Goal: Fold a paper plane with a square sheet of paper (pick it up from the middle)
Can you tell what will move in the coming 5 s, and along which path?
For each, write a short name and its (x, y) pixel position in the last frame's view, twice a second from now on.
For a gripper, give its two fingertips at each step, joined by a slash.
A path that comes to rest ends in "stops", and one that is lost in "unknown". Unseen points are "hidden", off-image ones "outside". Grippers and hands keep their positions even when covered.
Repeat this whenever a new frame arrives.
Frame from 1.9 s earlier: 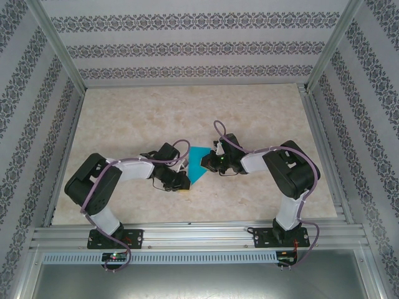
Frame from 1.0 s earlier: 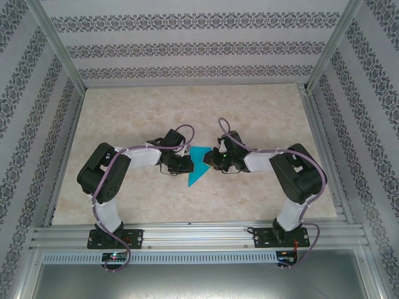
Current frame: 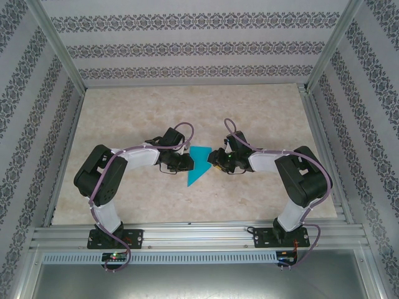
robot's left gripper: (189, 169)/(193, 168) (189, 169)/(191, 169) (188, 169)/(191, 168) (185, 167)/(191, 166) (186, 173)/(196, 175) (190, 175)/(201, 181) (189, 173)/(198, 178) (189, 173)/(196, 177) (190, 174)/(195, 177) stops
robot's right gripper: (208, 161)/(214, 165) (206, 161)/(212, 165) (204, 159)/(209, 163) (201, 154)/(205, 157) stops

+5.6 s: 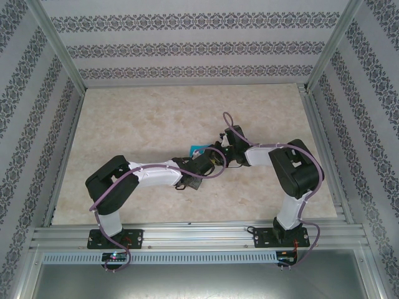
robot's right gripper: (204, 155)/(207, 158) (212, 152)/(217, 157) (214, 154)/(220, 157) (205, 160)/(207, 161) (197, 158)/(199, 159) (194, 157)/(195, 158) (194, 158)/(195, 159) (193, 158)/(195, 159) (193, 158)/(195, 159) (190, 156)/(191, 157) (192, 159)/(193, 160)

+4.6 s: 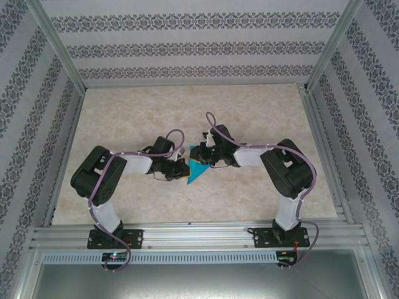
robot's left gripper: (190, 175)/(191, 175) (190, 175)/(191, 175) (191, 176)/(191, 175) (190, 177)/(191, 177) (189, 180)/(189, 180) (189, 182)/(189, 182) (188, 184)/(189, 183) (187, 186)/(188, 185) (177, 183)/(178, 183) (187, 169)/(189, 168) (191, 175)/(192, 174)

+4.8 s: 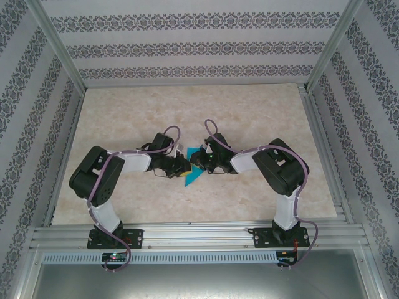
robot's left gripper: (191, 172)/(192, 171) (190, 179)/(191, 178) (189, 186)/(190, 185) (184, 195)/(185, 194) (186, 174)/(189, 172) (190, 176)/(192, 174) (186, 187)/(188, 187) (183, 184)/(185, 184) (191, 168)/(192, 167) (191, 171)/(191, 171) (190, 171)/(191, 171)

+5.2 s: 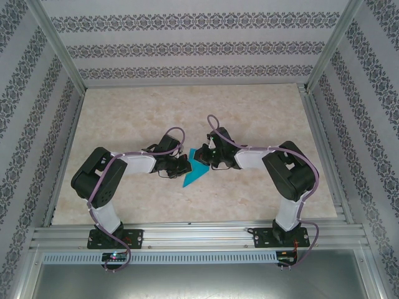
robot's left gripper: (190, 171)/(191, 171) (190, 172)/(191, 171) (190, 172)/(190, 172) (190, 172)/(191, 172) (190, 172)/(190, 172) (190, 172)/(190, 172) (190, 172)/(190, 172) (189, 173)/(189, 173) (197, 165)/(198, 165) (195, 173)/(197, 173) (191, 181)/(193, 180)
robot's right gripper: (194, 158)/(195, 158) (197, 160)/(197, 161) (206, 152)/(207, 152) (211, 146)/(212, 146) (201, 153)/(202, 153) (211, 146)/(212, 147) (197, 153)/(197, 153) (198, 158)/(198, 158) stops

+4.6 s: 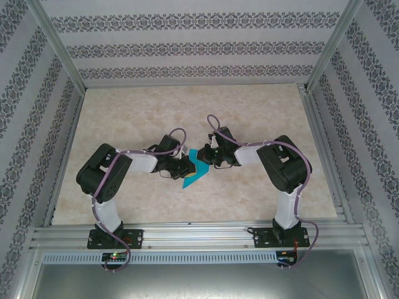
robot's left gripper: (195, 174)/(196, 173) (190, 183)/(191, 182) (184, 189)/(185, 189) (185, 174)/(187, 174) (189, 176)/(190, 175) (189, 176)/(190, 176) (189, 175)/(190, 175) (189, 175)/(190, 175) (185, 170)/(190, 168) (182, 164)/(189, 163) (184, 166)/(190, 165)
robot's right gripper: (198, 158)/(198, 158) (198, 158)/(198, 158) (198, 158)/(198, 158) (198, 158)/(199, 158) (198, 157)/(199, 158) (195, 162)/(195, 162) (202, 157)/(202, 157) (211, 144)/(213, 145) (213, 150)/(217, 152) (209, 164)/(214, 168) (206, 166)/(211, 170)

